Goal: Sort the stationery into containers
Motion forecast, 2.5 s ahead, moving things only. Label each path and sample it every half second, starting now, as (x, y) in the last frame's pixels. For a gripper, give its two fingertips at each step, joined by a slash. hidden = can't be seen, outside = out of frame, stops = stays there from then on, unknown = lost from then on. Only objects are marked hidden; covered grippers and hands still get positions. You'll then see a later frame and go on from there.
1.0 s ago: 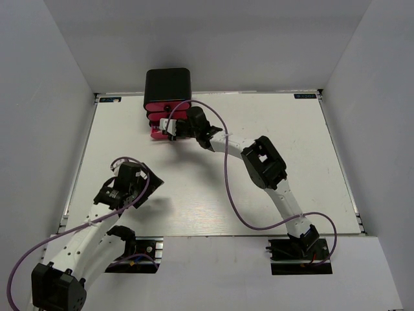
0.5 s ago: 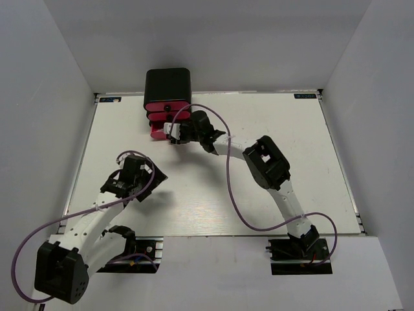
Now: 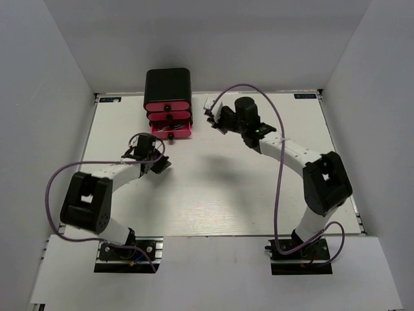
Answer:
pink drawer with black knob: (171, 129) (171, 127) (171, 124) (171, 121) stops
robot's left gripper: (169, 163)/(169, 163) (168, 145)/(168, 145) (169, 136)/(169, 136) (168, 130)/(168, 130) (168, 135)/(168, 135) (153, 159)/(163, 143)
robot's right gripper: (207, 120)/(207, 120) (234, 147)/(234, 147) (237, 146)/(237, 146) (238, 148)/(238, 148) (238, 153)/(240, 149) (235, 160)/(246, 145)

